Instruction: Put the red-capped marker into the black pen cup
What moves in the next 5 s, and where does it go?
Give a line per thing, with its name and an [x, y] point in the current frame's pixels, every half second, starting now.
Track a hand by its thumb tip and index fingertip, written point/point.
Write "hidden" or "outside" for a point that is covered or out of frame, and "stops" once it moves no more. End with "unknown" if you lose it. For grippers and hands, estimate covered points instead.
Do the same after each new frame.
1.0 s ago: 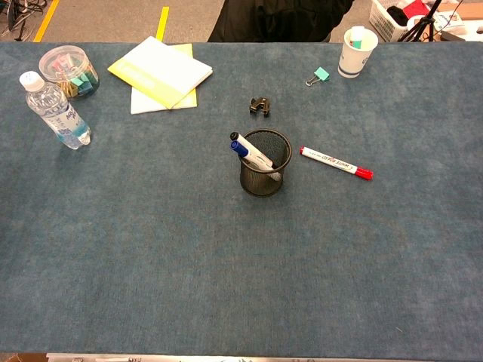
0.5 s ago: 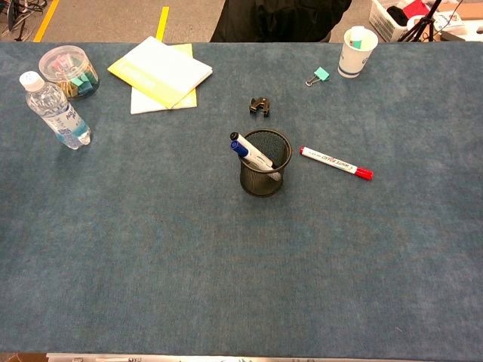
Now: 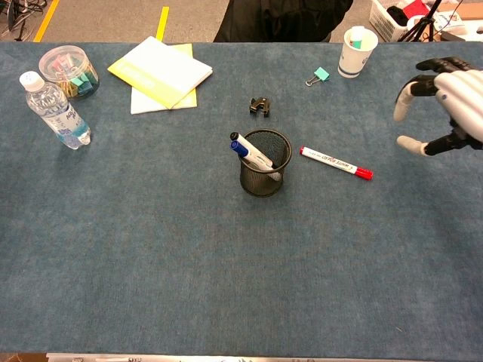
red-capped whiteboard marker: [336, 163] [336, 163] [336, 163] [334, 163] [334, 163] [334, 163] [329, 168] [329, 170] [327, 170] [325, 161] [310, 144]
white five-fingered robot hand: [398, 140]/[398, 118] [350, 143]/[346, 127] [332, 154]/[327, 140] [322, 161]/[317, 148] [322, 169]/[319, 147] [315, 158]/[315, 148] [308, 171]/[307, 159] [311, 170]/[311, 160] [306, 173]/[304, 162] [306, 166]/[303, 158] [295, 146]/[291, 136]

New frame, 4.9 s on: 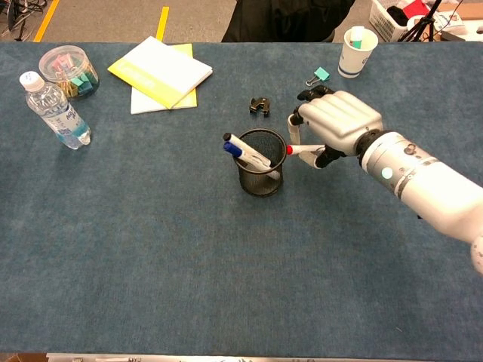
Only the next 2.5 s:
red-capped whiteboard marker: [316, 149] [284, 120] [256, 141] [256, 159] stops
white five-fingered robot hand: [300, 154]/[296, 144] [274, 114]/[270, 102] [249, 135]/[242, 120] [255, 150]/[235, 110] [339, 127]/[322, 86] [401, 109]/[387, 69]

